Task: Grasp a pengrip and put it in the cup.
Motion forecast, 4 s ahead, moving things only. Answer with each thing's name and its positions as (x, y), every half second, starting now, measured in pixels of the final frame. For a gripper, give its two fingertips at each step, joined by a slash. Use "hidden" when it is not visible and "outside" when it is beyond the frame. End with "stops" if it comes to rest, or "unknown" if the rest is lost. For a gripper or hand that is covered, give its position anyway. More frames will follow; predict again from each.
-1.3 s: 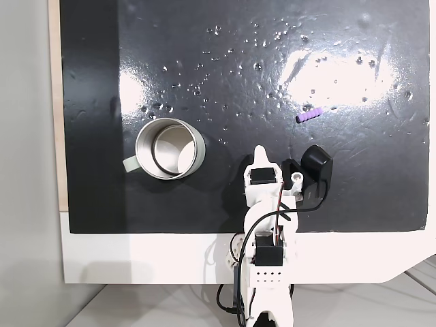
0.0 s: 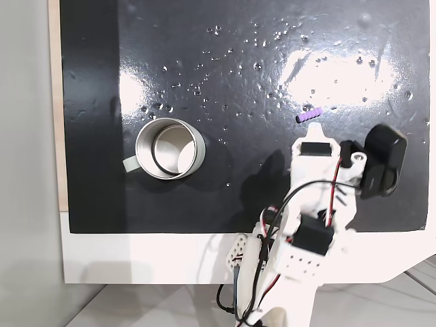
gripper: (320, 130)/(321, 122) (327, 121)/(328, 103) (319, 123)/(318, 106) (320, 118)/(319, 105) (323, 112)/(323, 110) (309, 99)/(309, 97) (207, 120)/(206, 118) (169, 145)/(167, 142) (171, 147)/(157, 128)

